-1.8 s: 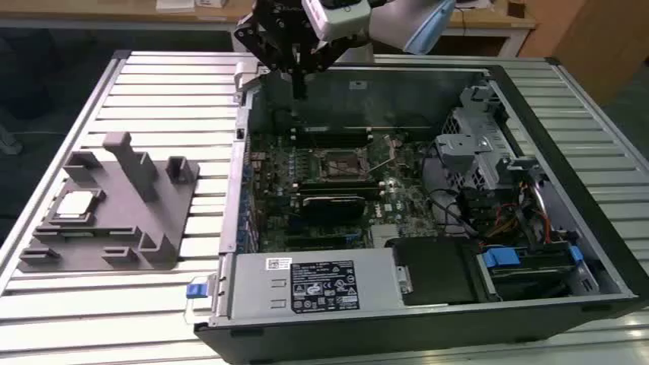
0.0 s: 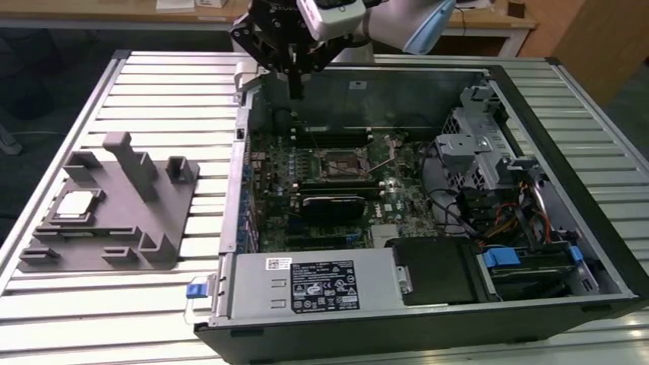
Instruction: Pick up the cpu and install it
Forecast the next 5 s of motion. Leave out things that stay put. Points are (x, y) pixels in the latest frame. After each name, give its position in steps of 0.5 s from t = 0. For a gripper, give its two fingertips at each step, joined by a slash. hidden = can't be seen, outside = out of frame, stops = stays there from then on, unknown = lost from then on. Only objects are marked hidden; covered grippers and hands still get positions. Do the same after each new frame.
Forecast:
gripper: (298, 111)/(298, 111) (296, 111)/(296, 111) (293, 111)/(293, 111) (291, 111)/(291, 111) (287, 111)/(287, 111) (283, 111)/(283, 111) (280, 111)/(280, 111) (277, 112)/(277, 112) (273, 112)/(273, 112) (268, 112)/(268, 112) (262, 112)/(262, 112)

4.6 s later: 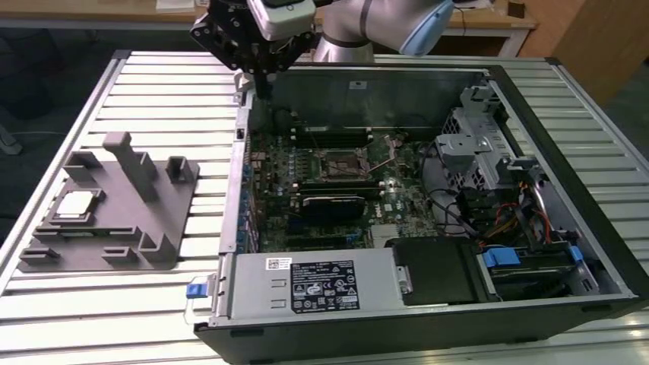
gripper: (267, 112)/(267, 112) (261, 112)/(261, 112) (255, 112)/(254, 112) (247, 113)/(247, 113) (240, 113)/(240, 113) (234, 113)/(234, 113) (228, 113)/(227, 113) (221, 114)/(221, 114) (215, 114)/(214, 114) (208, 114)/(208, 114) (202, 114)/(201, 114)

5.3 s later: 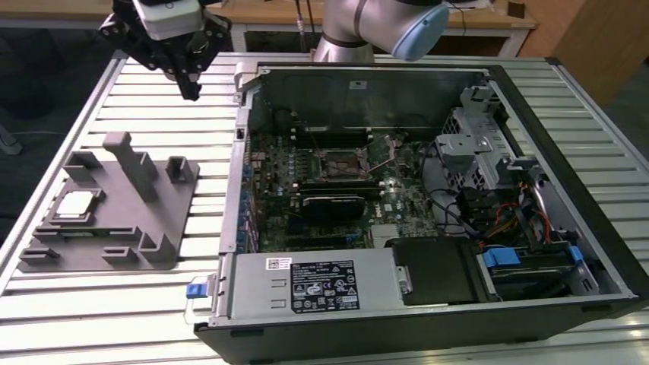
gripper: (198, 115)/(197, 115) (191, 115)/(190, 115) (184, 115)/(183, 115) (177, 115)/(176, 115) (169, 116)/(169, 116) (162, 116)/(162, 116) (154, 116)/(154, 116) (147, 116)/(146, 116) (139, 117)/(138, 117) (129, 117)/(128, 117) (122, 118)/(122, 118)

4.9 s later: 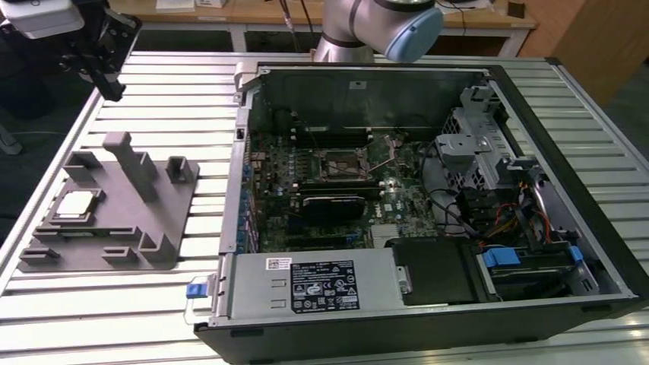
gripper: (124, 117)/(123, 117) (116, 118)/(116, 118) (109, 119)/(109, 119) (102, 119)/(102, 119) (95, 120)/(94, 120) (88, 120)/(87, 120) (81, 120)/(81, 120) (75, 121)/(74, 121) (68, 122)/(67, 122) (62, 123)/(62, 123) (58, 125)/(57, 125)

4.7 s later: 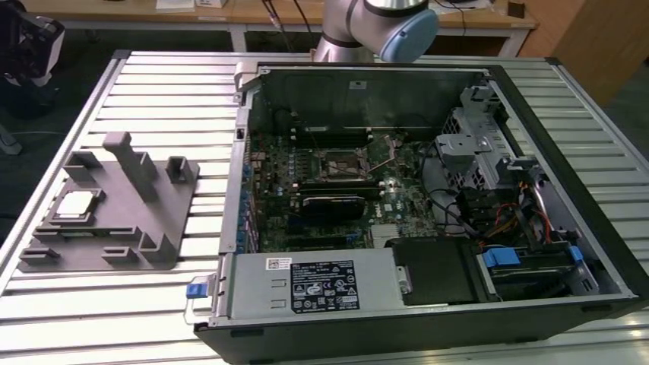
gripper: (60, 123)/(60, 123) (56, 125)/(56, 125) (53, 127)/(53, 127) (52, 129)/(51, 129) (51, 131)/(50, 131) (52, 133)/(52, 133) (54, 136)/(54, 136) (56, 139)/(56, 139) (58, 142)/(58, 142) (60, 144)/(59, 144) (61, 147)/(61, 147)

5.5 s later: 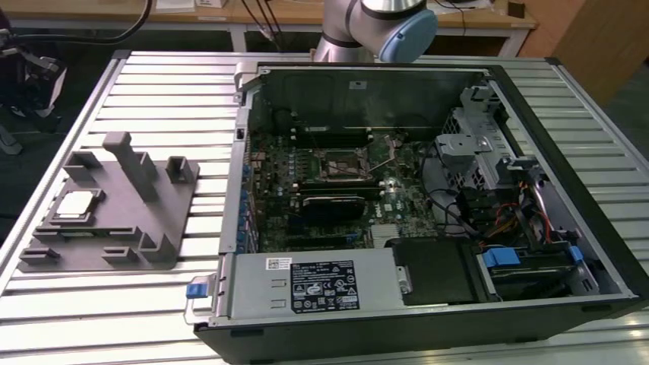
gripper: (63, 149)/(62, 149) (64, 152)/(63, 152) (65, 154)/(64, 154) (64, 155)/(64, 155) (65, 155)/(64, 155) (66, 157)/(65, 157) (67, 159)/(67, 159) (71, 164)/(70, 164) (73, 169)/(73, 169) stops

